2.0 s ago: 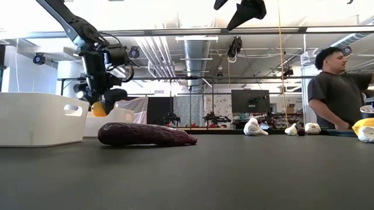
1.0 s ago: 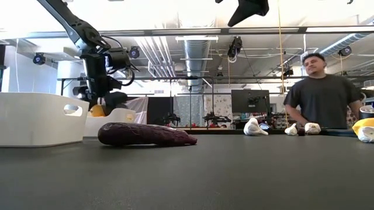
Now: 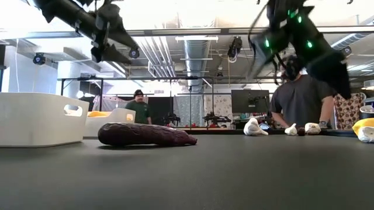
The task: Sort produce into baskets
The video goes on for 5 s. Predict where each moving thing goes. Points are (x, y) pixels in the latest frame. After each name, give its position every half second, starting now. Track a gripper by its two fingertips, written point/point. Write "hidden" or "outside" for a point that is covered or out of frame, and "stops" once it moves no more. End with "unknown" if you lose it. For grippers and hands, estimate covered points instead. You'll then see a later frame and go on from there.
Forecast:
yellow lemon: (367, 128) (367, 128) (347, 127) (241, 119) (202, 126) (184, 129) (180, 128) (179, 128) (179, 128) (175, 124) (149, 106)
left gripper: (139, 49)/(132, 63) (141, 44)/(136, 64) (137, 35)/(133, 55) (121, 12)/(121, 34) (108, 29)/(105, 49) (123, 48)/(118, 64) (154, 71)/(148, 81) (176, 105)/(170, 109) (184, 129)/(177, 127) (177, 129)/(172, 127) (150, 114)/(149, 110)
right gripper: (341, 94)/(349, 99) (372, 122)/(373, 128) (346, 128)/(352, 131) (235, 121)/(244, 118) (195, 128)/(207, 124) (183, 95)/(194, 98) (193, 41)/(202, 53) (219, 19)/(228, 29) (226, 33)/(235, 41) (225, 35)/(234, 42) (218, 31)/(229, 39)

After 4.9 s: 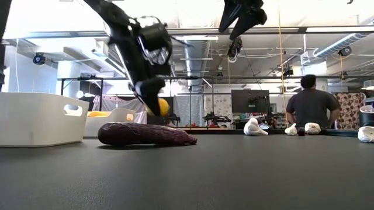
yellow lemon: (157, 107) (115, 102) (85, 102) (76, 109) hidden hidden hidden hidden hidden hidden hidden
large purple eggplant: (145, 135) (145, 135) (145, 135) (145, 135) (145, 135) (145, 135) (145, 135) (145, 135) (143, 134) (121, 106) (74, 72)
left gripper: (158, 116)/(157, 111) (115, 109)/(116, 106) (86, 108)/(86, 106) (80, 115)/(75, 112) (91, 102)/(83, 103) (125, 59)/(125, 72) (121, 95)/(124, 93) (126, 126)/(136, 127) (131, 141)/(140, 137) (111, 111)/(119, 108) (65, 75)/(74, 73)
right gripper: (220, 32)/(230, 40) (211, 28)/(222, 37) (204, 20)/(216, 33) (202, 8)/(213, 27) (199, 6)/(210, 28) (181, 38)/(199, 54) (170, 57)/(189, 70) (181, 43)/(199, 56) (195, 30)/(210, 43) (195, 31)/(210, 43) (196, 33)/(211, 43)

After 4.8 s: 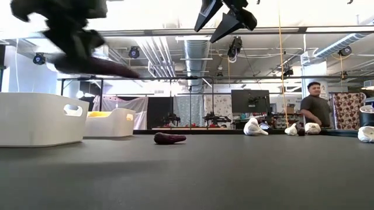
large purple eggplant: (92, 67) (47, 80) hidden hidden hidden hidden hidden hidden hidden hidden hidden
small purple eggplant: (169, 138) (169, 138) (169, 138) (169, 138) (169, 138) (169, 138) (169, 138) (151, 111) hidden hidden hidden
left gripper: (83, 70)/(91, 67) (39, 84)/(49, 81) (19, 91)/(34, 92) (72, 58)/(80, 63) (132, 67)/(137, 67) (157, 122)/(160, 120) (163, 143)/(165, 140) (143, 115)/(147, 113) (130, 97)/(134, 95) (118, 79)/(121, 77) (105, 61)/(108, 59)
right gripper: (195, 32)/(210, 43) (196, 34)/(211, 43) (196, 35)/(211, 43) (196, 35)/(211, 43) (197, 23)/(211, 35) (200, 19)/(215, 33) (200, 22)/(215, 33) (200, 25)/(214, 35) (258, 43)/(268, 51) (316, 61)/(321, 66) (373, 79)/(373, 82)

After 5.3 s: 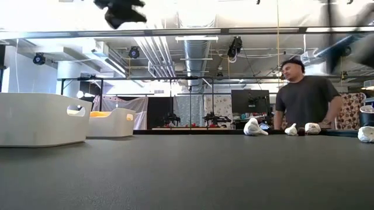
small purple eggplant: hidden hidden hidden hidden (233, 114) (190, 123) (195, 134) (202, 137) (205, 137) (204, 136) (203, 134)
left gripper: (147, 20)/(145, 4) (167, 41)/(164, 26) (171, 34)/(168, 18) (168, 23)/(166, 5) (143, 31)/(138, 13) (126, 59)/(123, 42) (146, 77)/(147, 65) (174, 106)/(183, 95) (193, 130)/(209, 121) (198, 136)/(212, 130) (203, 136)/(210, 135)
right gripper: outside outside outside outside (227, 112)/(233, 111) (184, 110)/(191, 113) (186, 94)/(200, 97) (208, 58)/(224, 65) (223, 37)/(240, 47) (224, 41)/(241, 50) (224, 42)/(241, 51)

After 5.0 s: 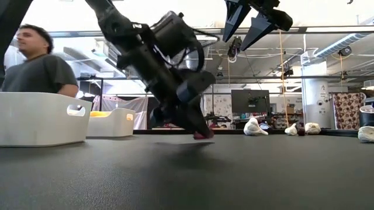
small purple eggplant: (203, 134) (134, 71) (37, 89) hidden hidden hidden hidden hidden hidden hidden hidden
left gripper: (203, 136)/(210, 135) (132, 73)/(138, 71) (40, 94)/(46, 92) (41, 101)/(52, 98) (95, 60)/(99, 52) (136, 31)/(135, 20) (139, 40)/(138, 29) (141, 47)/(140, 37) stops
right gripper: (224, 42)/(241, 51) (224, 42)/(241, 51) (215, 42)/(230, 50) (216, 42)/(230, 53) (283, 45)/(298, 55) (334, 47)/(349, 55) outside outside outside outside outside

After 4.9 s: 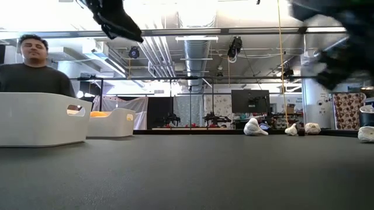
small purple eggplant: hidden hidden (212, 140) (212, 140) (212, 140) (212, 140) (177, 97) (88, 74) hidden hidden hidden
left gripper: (143, 41)/(141, 33) (136, 65)/(138, 56) (128, 89)/(134, 80) (176, 98)/(175, 85) (198, 123)/(210, 123) (205, 139)/(212, 136) (172, 101)/(177, 98) (84, 78)/(88, 75) (43, 105)/(54, 102) (53, 101)/(65, 99) (80, 94)/(88, 87)
right gripper: outside outside (207, 114)/(218, 116) (218, 53)/(233, 63) (226, 34)/(239, 50) (236, 32)/(250, 46) (233, 34)/(246, 46) (212, 38)/(224, 44) (226, 56)/(240, 59) (269, 94)/(283, 89) (288, 116)/(303, 113)

